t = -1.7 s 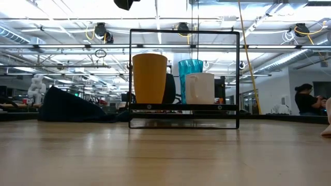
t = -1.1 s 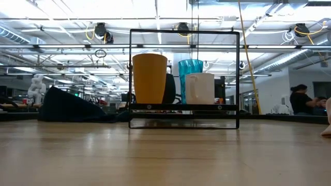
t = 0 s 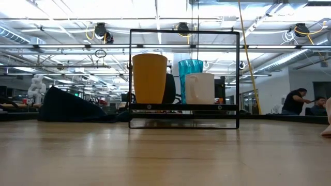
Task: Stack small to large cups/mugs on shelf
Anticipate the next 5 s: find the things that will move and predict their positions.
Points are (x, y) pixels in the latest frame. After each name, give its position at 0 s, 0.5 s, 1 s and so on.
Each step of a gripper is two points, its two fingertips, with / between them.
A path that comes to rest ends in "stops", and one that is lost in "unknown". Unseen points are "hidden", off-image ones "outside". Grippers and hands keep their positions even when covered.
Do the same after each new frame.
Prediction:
clear plastic mug: hidden hidden (257, 10) (239, 31) (226, 42) (228, 38) (230, 19) hidden hidden hidden hidden
robot's right gripper: outside outside outside (242, 24)/(242, 25) (235, 36)/(234, 37) (233, 24)/(232, 25) (235, 9)/(235, 10) outside outside outside outside

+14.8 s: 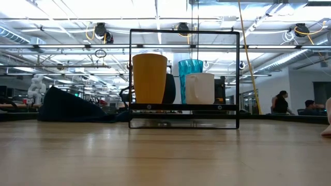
clear plastic mug: hidden hidden (218, 28) (213, 41) (208, 54) (207, 65) (206, 76) (206, 84) (205, 85) stops
robot's right gripper: outside outside (222, 8)/(222, 8) (211, 28)/(211, 28) (205, 46)/(205, 46) (208, 61)/(208, 61) (206, 69)/(206, 69) (205, 77)/(205, 77) (201, 76)/(201, 77) (198, 74)/(197, 80) (200, 62)/(199, 71)

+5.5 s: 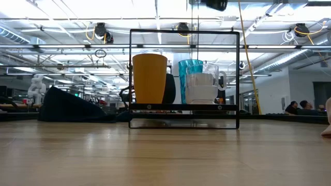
robot's left gripper: outside outside outside outside outside outside (78, 13)/(76, 12) (93, 45)/(92, 45) (86, 55)/(84, 54) (86, 53)/(85, 52) (74, 8)/(72, 7)
robot's right gripper: outside/(197, 9) outside outside outside outside (271, 3)/(271, 3) (263, 27)/(263, 27) (263, 40)/(263, 40) (260, 41)/(260, 41) (266, 27)/(265, 27) (278, 4)/(278, 4)

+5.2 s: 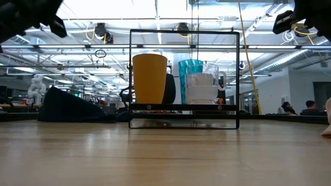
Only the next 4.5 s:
robot's left gripper: outside outside (68, 33)/(66, 31) (72, 39)/(71, 38) (73, 41)/(71, 40) (79, 39)/(78, 38) (83, 41)/(82, 40) stops
robot's right gripper: outside (274, 23)/(274, 23) (274, 43)/(273, 43) (274, 44)/(274, 44) (273, 44)/(273, 44) (271, 45)/(271, 45) (269, 48)/(269, 48) (268, 50)/(267, 50) (264, 50)/(264, 50) (264, 47)/(264, 47)

